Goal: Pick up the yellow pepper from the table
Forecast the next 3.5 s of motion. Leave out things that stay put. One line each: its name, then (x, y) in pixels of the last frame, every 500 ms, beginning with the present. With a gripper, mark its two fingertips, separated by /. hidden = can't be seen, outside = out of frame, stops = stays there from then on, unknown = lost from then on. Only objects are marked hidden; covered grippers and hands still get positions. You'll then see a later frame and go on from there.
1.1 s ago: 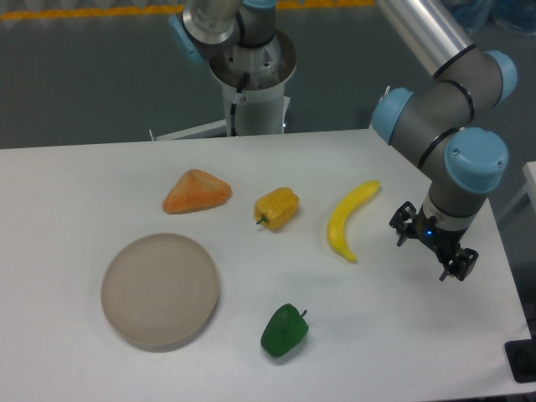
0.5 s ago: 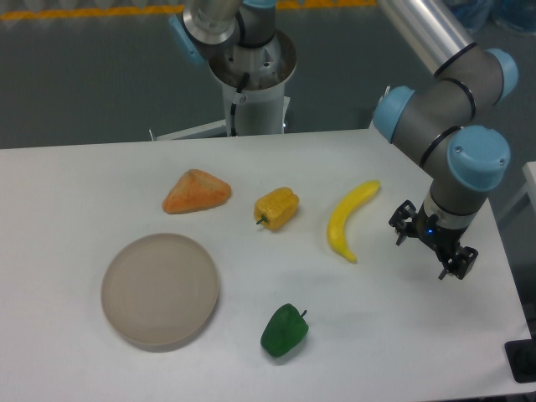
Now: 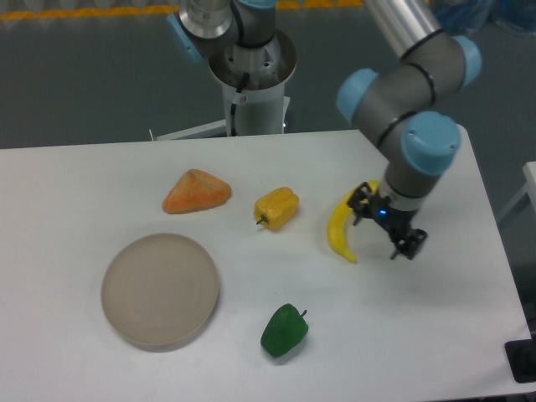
yellow bell pepper: (277, 208) (277, 208) (277, 208) (277, 208) (271, 208) (286, 219) (346, 238) (386, 250)
gripper: (400, 253)/(365, 223) (315, 229)/(285, 198) (293, 214)/(262, 185) (293, 220)/(263, 192) (283, 218)/(258, 194) (289, 225)/(279, 216) (356, 245)/(344, 236) (402, 254)/(391, 244)

